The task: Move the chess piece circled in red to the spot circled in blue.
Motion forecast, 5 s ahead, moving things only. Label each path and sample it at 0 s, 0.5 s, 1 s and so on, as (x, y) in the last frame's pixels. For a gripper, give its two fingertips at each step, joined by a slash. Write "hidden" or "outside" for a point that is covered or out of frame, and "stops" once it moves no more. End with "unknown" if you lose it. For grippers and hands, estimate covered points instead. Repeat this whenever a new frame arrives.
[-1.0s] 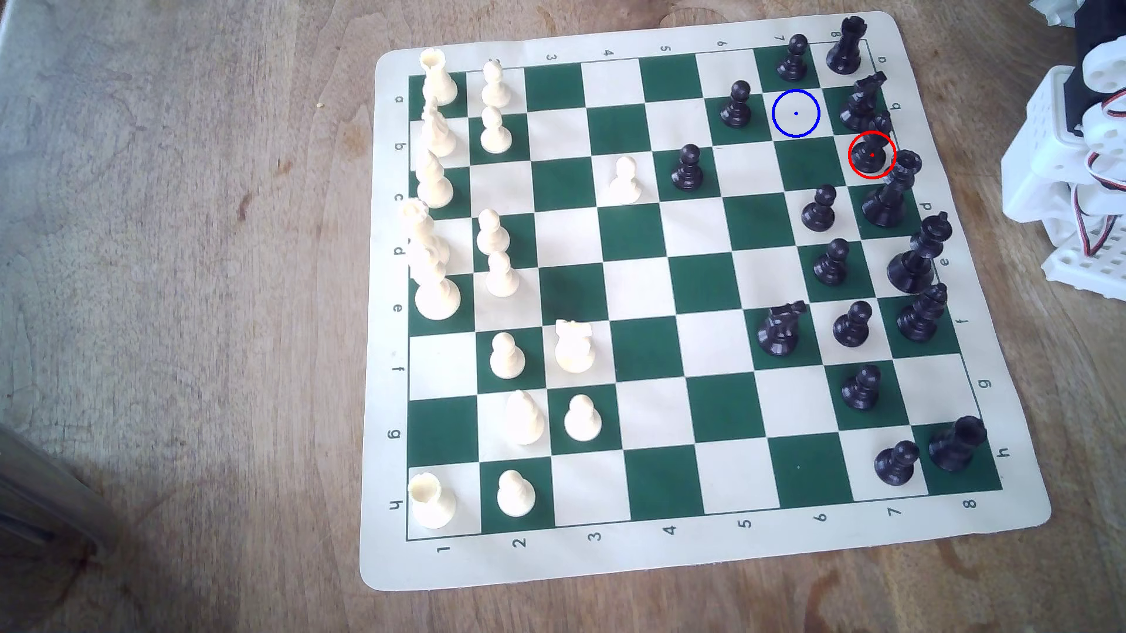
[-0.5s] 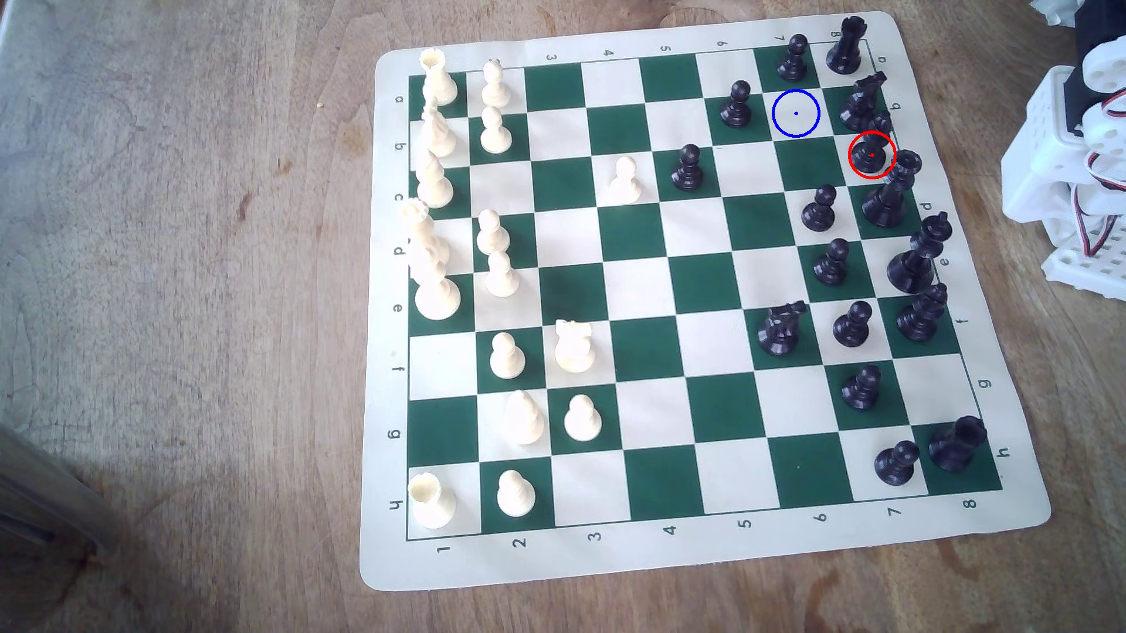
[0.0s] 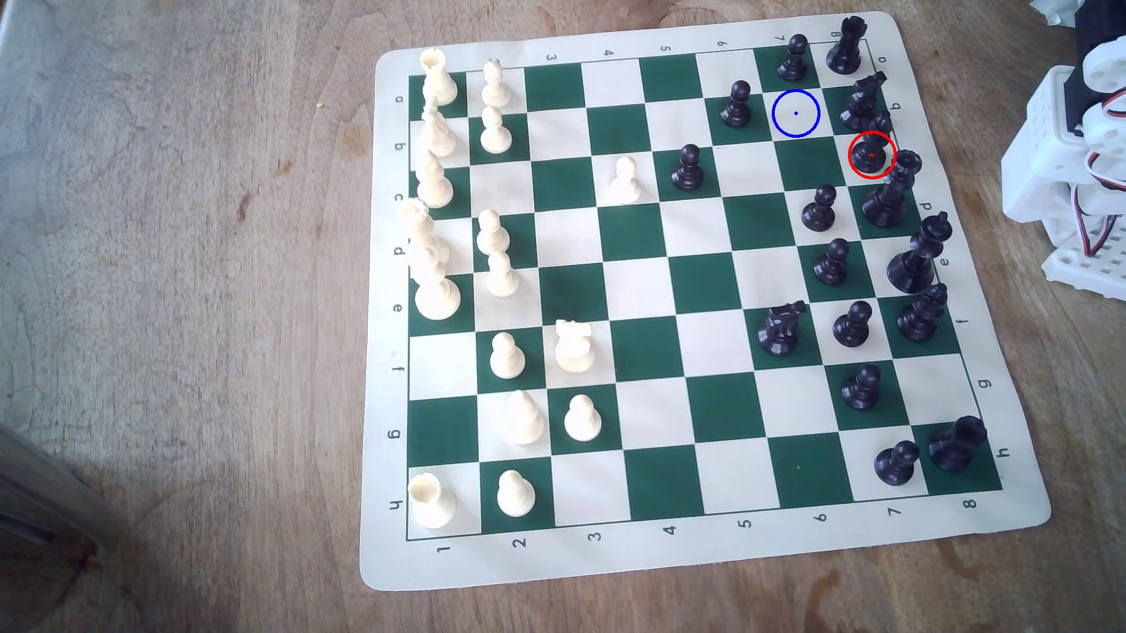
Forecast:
black chess bishop: (871, 146) (871, 146) (871, 146) (871, 146) (871, 146) (871, 146) (871, 146) (870, 146) (869, 146) (871, 135) (864, 85)
gripper: outside outside outside (931, 54)/(926, 72) (903, 88)/(897, 103) (886, 118)/(881, 133) (879, 131)/(873, 148) (878, 133)/(872, 151) (869, 126)/(865, 140) (877, 128)/(874, 138) (873, 50)/(869, 60)

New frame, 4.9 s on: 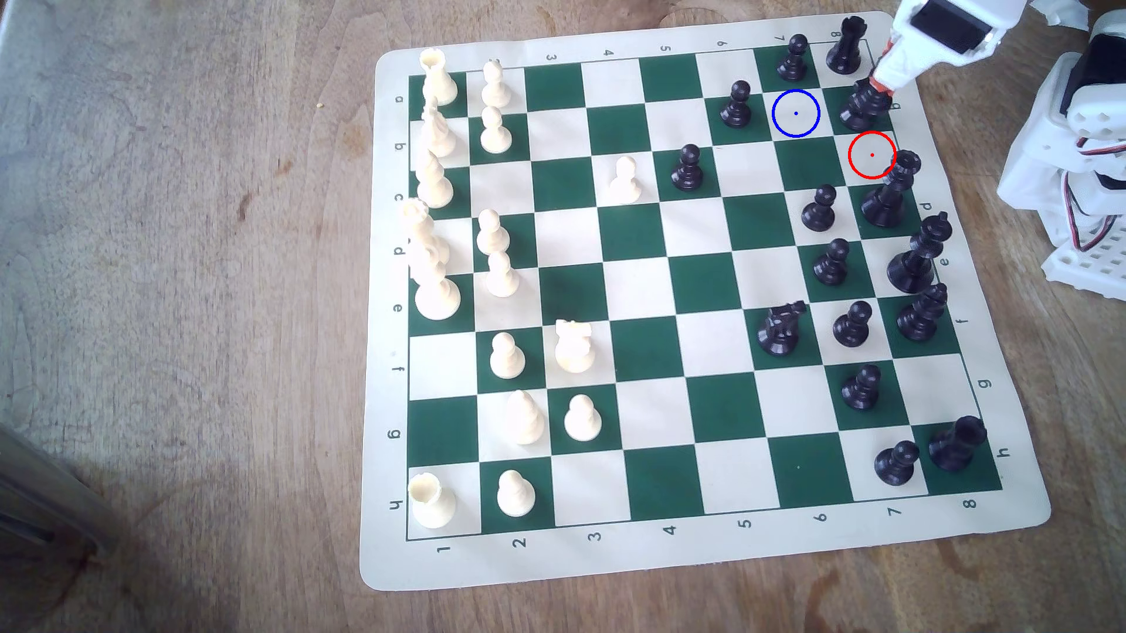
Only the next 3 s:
black chess bishop: (876, 90) (815, 69) (810, 79) (806, 90) (802, 100) stops
gripper: (881, 69)/(878, 78) (814, 48)/(810, 58) (803, 62)/(800, 71) (799, 75)/(796, 85) (798, 82)/(794, 93) (813, 77)/(799, 110) (823, 35)/(810, 72)

